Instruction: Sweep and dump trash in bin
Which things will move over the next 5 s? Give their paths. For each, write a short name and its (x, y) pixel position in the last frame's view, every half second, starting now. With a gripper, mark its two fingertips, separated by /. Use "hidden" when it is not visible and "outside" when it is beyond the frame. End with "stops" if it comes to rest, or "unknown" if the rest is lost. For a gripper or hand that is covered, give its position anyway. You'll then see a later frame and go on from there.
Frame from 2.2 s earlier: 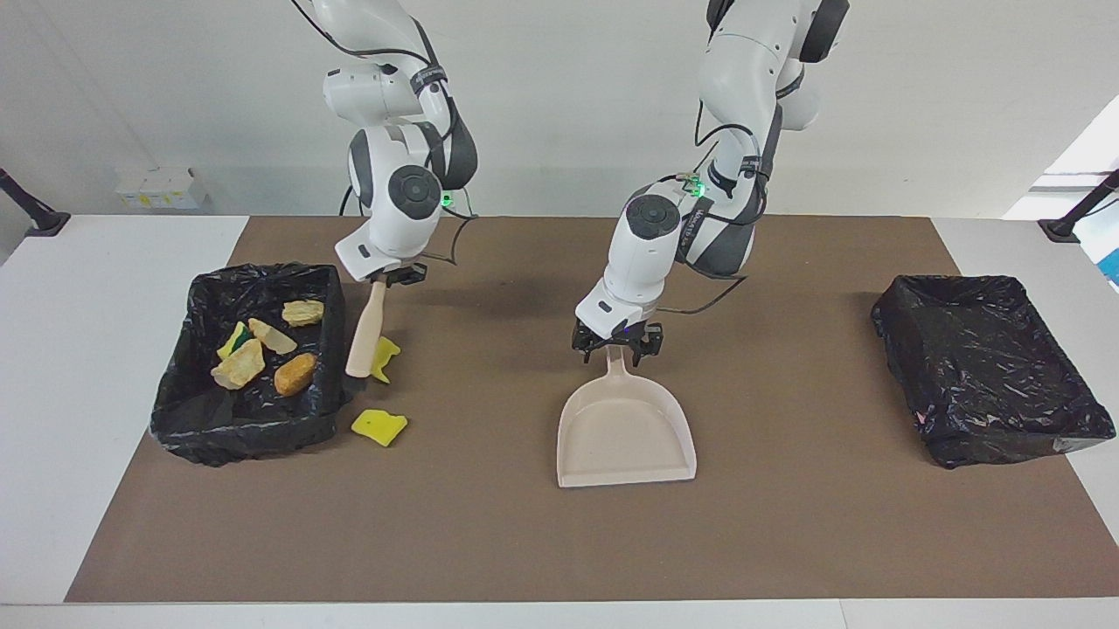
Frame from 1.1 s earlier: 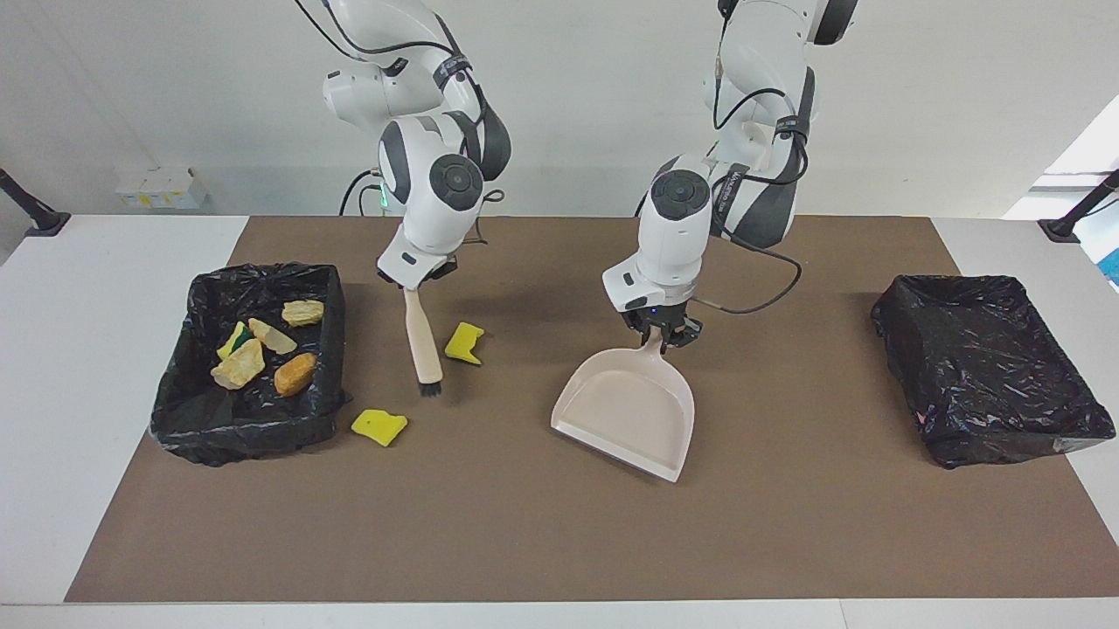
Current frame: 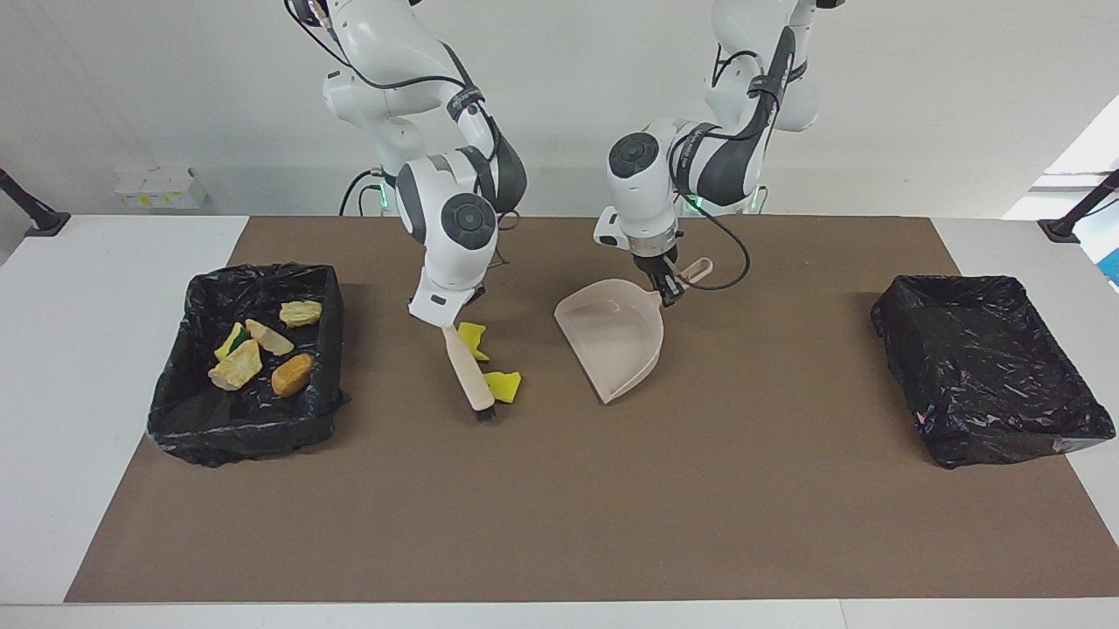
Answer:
beige hand brush: (467, 367) (413, 372) (459, 362) (538, 332) (541, 307) (483, 296) (477, 297) (529, 302) (550, 302) (522, 287) (544, 268)
beige dustpan: (615, 334) (614, 332) (612, 332) (613, 333) (614, 334) (614, 333) (613, 329) (612, 327) (618, 329) (645, 334) (750, 330)
yellow sponge piece: (498, 386) (450, 404) (493, 393) (574, 362) (609, 349) (608, 348) (606, 343) (614, 342) (628, 346) (654, 354) (765, 352)
notched yellow sponge piece: (469, 341) (469, 341) (477, 336) (495, 326) (504, 321) (504, 321) (513, 321) (559, 320) (600, 321) (621, 326) (724, 320)
robot's left gripper: (659, 294)/(667, 305) (659, 296)/(667, 307) (658, 296)/(666, 308) (660, 298)/(667, 309) (660, 299)/(667, 310) (661, 301)/(668, 312) (660, 297)/(666, 308) (660, 296)/(666, 308) (662, 299)/(668, 310) (694, 313)/(700, 326) (809, 304)/(817, 317)
robot's right gripper: (435, 318)/(448, 314) (395, 322)/(409, 320) (434, 317)/(447, 314) (519, 289)/(530, 285) (542, 264)/(554, 259) (475, 243)/(488, 242) (473, 251)/(485, 251) (521, 261)/(533, 259) (556, 258)/(567, 255) (499, 240)/(512, 237) (534, 219)/(546, 218)

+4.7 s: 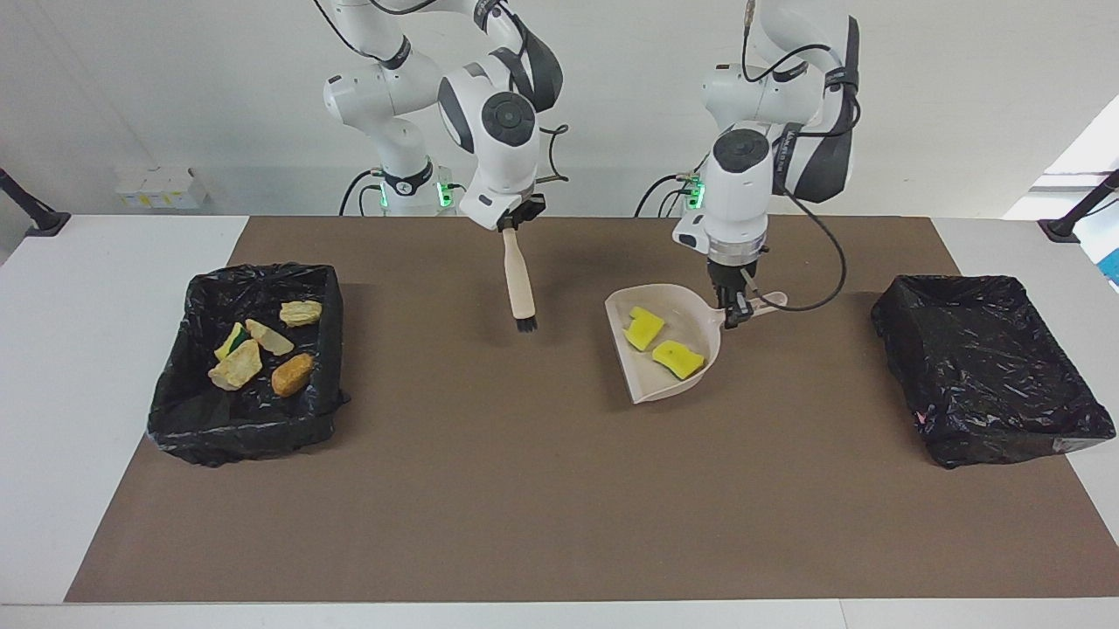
beige hand brush: (518, 276) (569, 261) (596, 264) stops
beige dustpan: (668, 337) (828, 324) (980, 314) (1045, 308) (1066, 309) (1084, 303) (1083, 301) (1052, 308) (923, 333) (797, 361) (688, 389)
yellow sponge piece: (677, 358) (848, 346) (1009, 335) (1067, 332) (1077, 339) (1058, 348) (1020, 366) (1042, 372) stops
notched yellow sponge piece: (642, 327) (801, 313) (946, 302) (1008, 299) (1019, 309) (1009, 325) stops
robot's left gripper: (739, 313)/(745, 325) (892, 295)/(903, 308) (1060, 276)/(1076, 289) outside outside outside outside outside (994, 274)/(1008, 289) (827, 304)/(844, 314) (689, 325)/(707, 329)
robot's right gripper: (506, 226)/(518, 224) (557, 216)/(569, 215) (587, 225)/(599, 224) (565, 216)/(607, 216) (479, 219)/(530, 214) (363, 247)/(422, 234) (295, 253)/(360, 242) (253, 251)/(320, 245) (263, 247)/(328, 243) stops

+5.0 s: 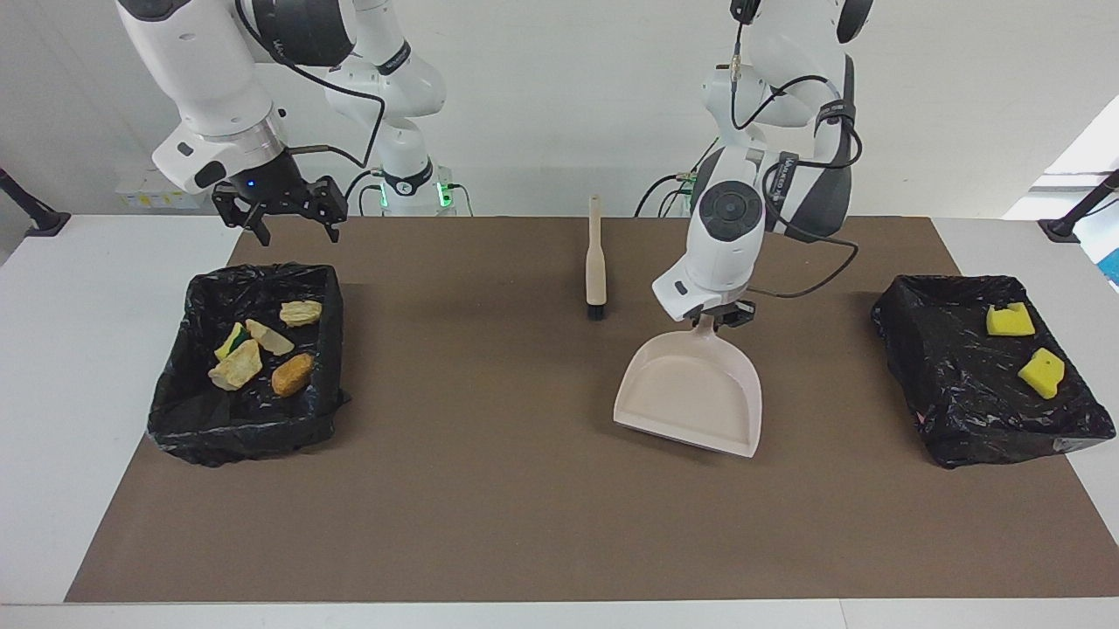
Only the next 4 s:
beige dustpan: (691, 388) (656, 405) (604, 419) stops
robot's left gripper: (696, 324)/(714, 328) (644, 342)/(661, 343) (603, 360)/(619, 361) (594, 360)/(622, 362) (643, 331)/(696, 328) (745, 268)/(802, 267) (849, 220)/(910, 220) (878, 193)/(944, 196) (880, 193)/(946, 197)

